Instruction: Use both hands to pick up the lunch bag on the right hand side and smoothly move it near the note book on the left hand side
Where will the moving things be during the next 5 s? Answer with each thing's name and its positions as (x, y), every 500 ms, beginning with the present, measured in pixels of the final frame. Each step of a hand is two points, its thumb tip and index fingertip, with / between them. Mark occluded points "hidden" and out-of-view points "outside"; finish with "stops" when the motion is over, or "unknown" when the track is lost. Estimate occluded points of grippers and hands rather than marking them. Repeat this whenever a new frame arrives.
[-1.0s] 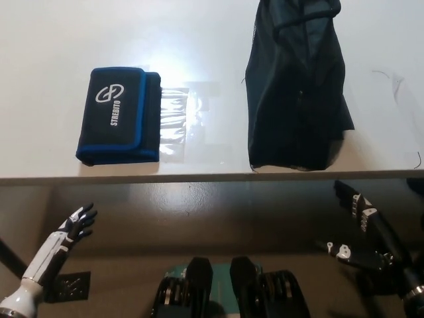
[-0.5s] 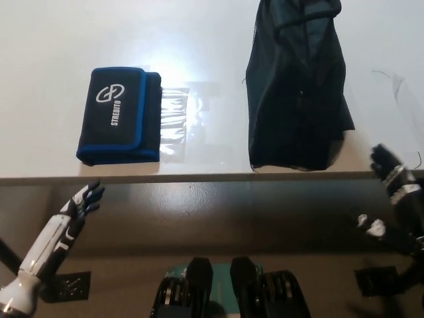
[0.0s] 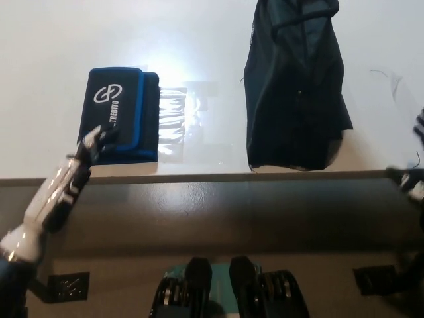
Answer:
black lunch bag: (297, 85) (297, 85) (297, 85) (297, 85) (297, 85) (295, 84) (283, 83) (255, 83) (223, 84) (198, 86) (188, 87)
left robot hand: (83, 144)/(111, 125) (104, 72)/(132, 52) (138, 35)/(170, 25) (164, 21)/(194, 20) (202, 11)/(226, 18) (231, 17)/(249, 30) (237, 16)/(252, 33) (212, 19)/(227, 35) (170, 22)/(194, 26) (138, 16)/(165, 17) (122, 13)/(153, 12)
right robot hand: (388, 172)/(423, 108) outside (423, 36)/(423, 17) (402, 34)/(403, 26) (382, 42)/(384, 35) (362, 38)/(364, 28) (322, 32)/(327, 17) (290, 30)/(296, 18) (256, 34)/(256, 21) (227, 38)/(229, 25) (215, 40)/(219, 27)

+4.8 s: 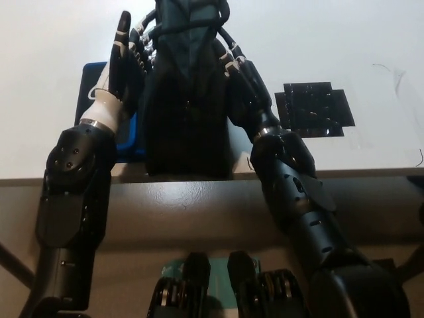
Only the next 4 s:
left robot hand: (126, 12)/(156, 11) (117, 15)/(148, 14) (76, 39)/(105, 34) (58, 60)/(91, 45) (39, 178)/(72, 155) (38, 212)/(70, 186) (43, 219)/(73, 197) (42, 217)/(72, 196) (38, 219)/(68, 197)
right robot hand: (216, 40)/(219, 28) (215, 39)/(218, 26) (317, 50)/(307, 9) (358, 64)/(363, 21) (368, 186)/(385, 132) (359, 214)/(380, 161) (350, 213)/(372, 161) (348, 221)/(372, 168) (348, 224)/(372, 172)

